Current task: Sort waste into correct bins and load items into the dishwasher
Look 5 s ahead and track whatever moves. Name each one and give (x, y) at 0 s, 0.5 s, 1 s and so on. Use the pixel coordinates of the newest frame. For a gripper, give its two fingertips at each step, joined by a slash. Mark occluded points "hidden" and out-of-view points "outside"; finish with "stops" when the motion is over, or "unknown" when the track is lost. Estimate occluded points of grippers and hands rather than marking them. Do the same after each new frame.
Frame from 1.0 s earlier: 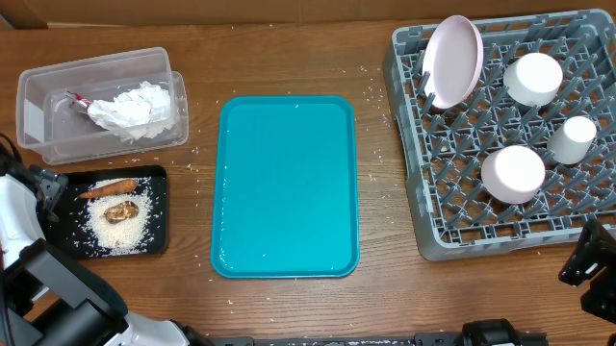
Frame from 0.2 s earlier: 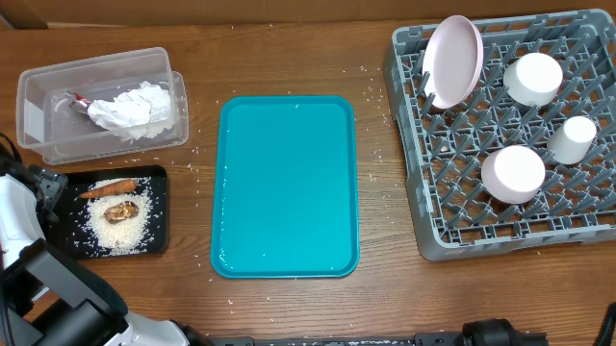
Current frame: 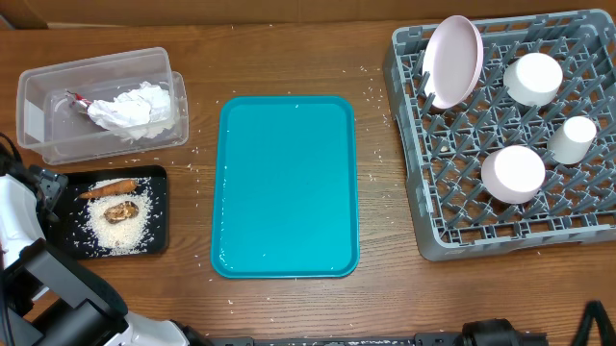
robot's left gripper: (22, 239)/(48, 194) (22, 239)/(48, 194) (21, 239)/(48, 195) (21, 239)/(48, 195) (21, 239)/(48, 195) (21, 239)/(48, 195) (21, 239)/(48, 195) outside/(13, 177) (55, 258)/(90, 209) (133, 215)/(173, 190) (144, 213)/(190, 198)
robot's right gripper: (598, 297)/outside (519, 202)/(578, 219) (480, 179)/(530, 183) (463, 186)/(511, 192) stops

